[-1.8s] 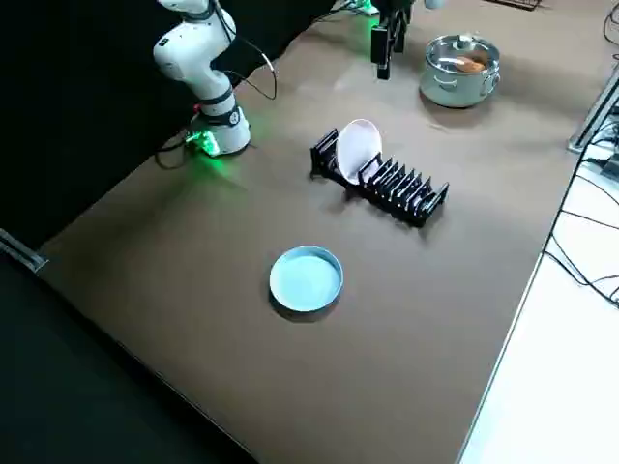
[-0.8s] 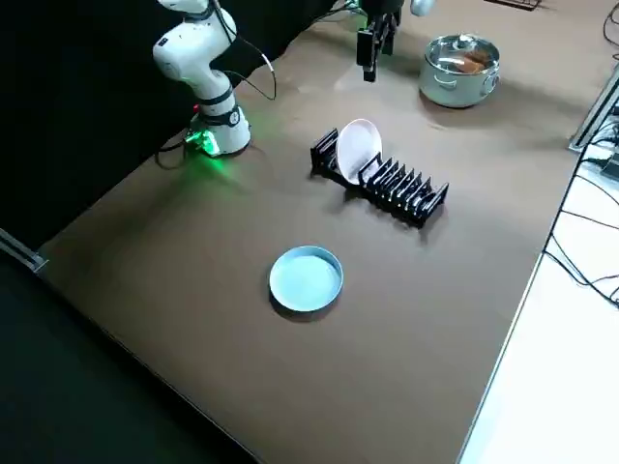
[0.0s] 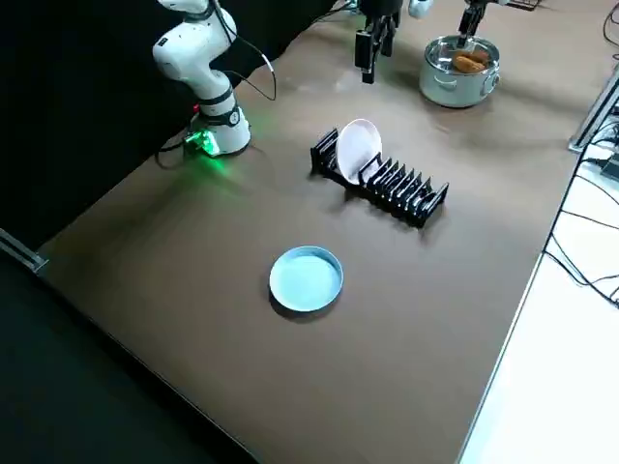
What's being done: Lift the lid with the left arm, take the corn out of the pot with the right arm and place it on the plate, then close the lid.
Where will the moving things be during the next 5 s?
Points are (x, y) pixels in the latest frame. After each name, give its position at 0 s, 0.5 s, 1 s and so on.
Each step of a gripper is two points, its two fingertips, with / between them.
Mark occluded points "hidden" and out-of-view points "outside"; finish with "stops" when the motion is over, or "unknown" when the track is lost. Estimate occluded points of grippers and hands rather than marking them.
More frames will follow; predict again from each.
left gripper: (368, 82)/(386, 55) (364, 88)/(383, 61) (360, 93)/(380, 66) (359, 96)/(379, 69) (362, 94)/(381, 67) (368, 89)/(386, 62) (378, 72)/(394, 49) (392, 39)/(406, 25) (405, 5)/(419, 0) (434, 20)/(443, 10) (463, 36)/(468, 20)

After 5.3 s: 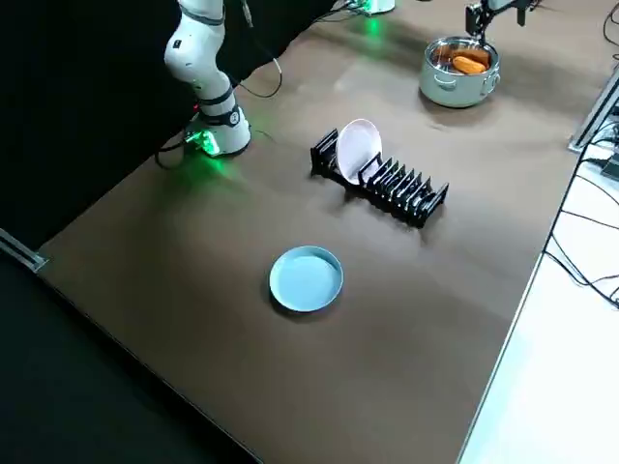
left gripper: (482, 46)/(485, 27) (471, 46)/(477, 33) (461, 46)/(470, 38) (456, 54)/(467, 43) (452, 61)/(464, 47) (449, 67)/(462, 51) (449, 72)/(462, 55) (450, 74)/(462, 57) (453, 73)/(462, 59) (455, 71)/(462, 60) (457, 66)/(463, 57)

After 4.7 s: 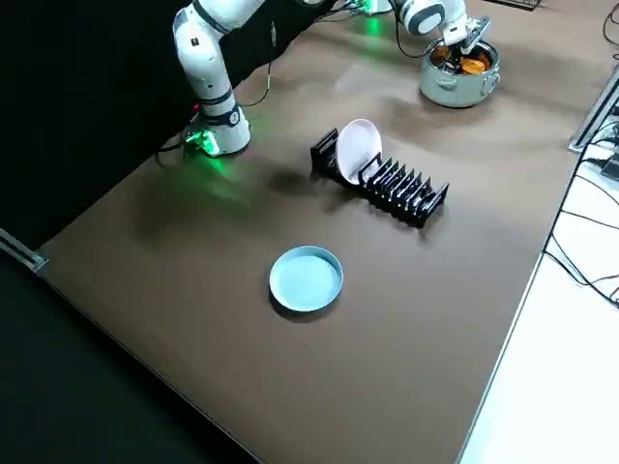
glass pot lid: hidden hidden hidden hidden hidden hidden hidden (487, 29) (482, 35) (474, 43) (465, 51)
orange corn cob: (466, 64) (469, 58) (469, 48) (467, 34) (465, 20) (454, 35) (431, 84) (408, 132) (382, 176) (355, 219) (328, 261)
left gripper: (456, 71)/(461, 61) (458, 63)/(464, 53) (458, 52)/(464, 43) (456, 39)/(462, 28) (454, 25)/(460, 14) (442, 40)/(449, 29) (419, 88)/(426, 77) (396, 137)/(404, 125) (370, 181)/(378, 169) (342, 223)/(350, 211) (313, 265)/(322, 253)
right gripper: outside outside outside outside outside outside outside (486, 21)/(491, 14) (480, 27)/(486, 19) (473, 35)/(479, 27) (465, 43)/(471, 36)

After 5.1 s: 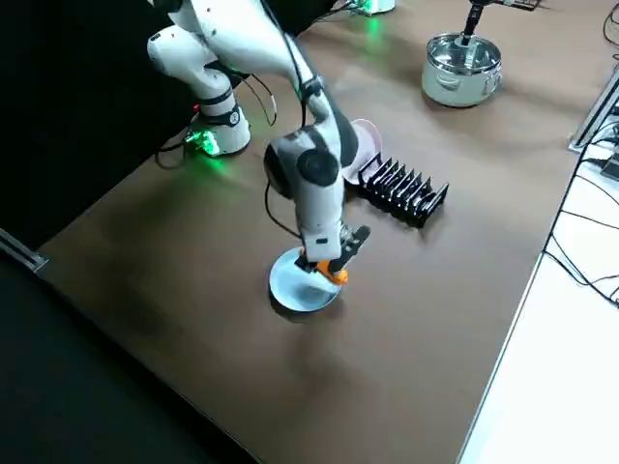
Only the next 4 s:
orange corn cob: (324, 267) (308, 282) stops
left gripper: (309, 271)/(318, 259) (295, 285)/(304, 274) (297, 281)/(309, 265) (299, 276)/(315, 255) (314, 225)/(332, 200) (339, 134)/(356, 107) (361, 53)/(378, 25) (360, 47)/(379, 21) (359, 41)/(380, 17)

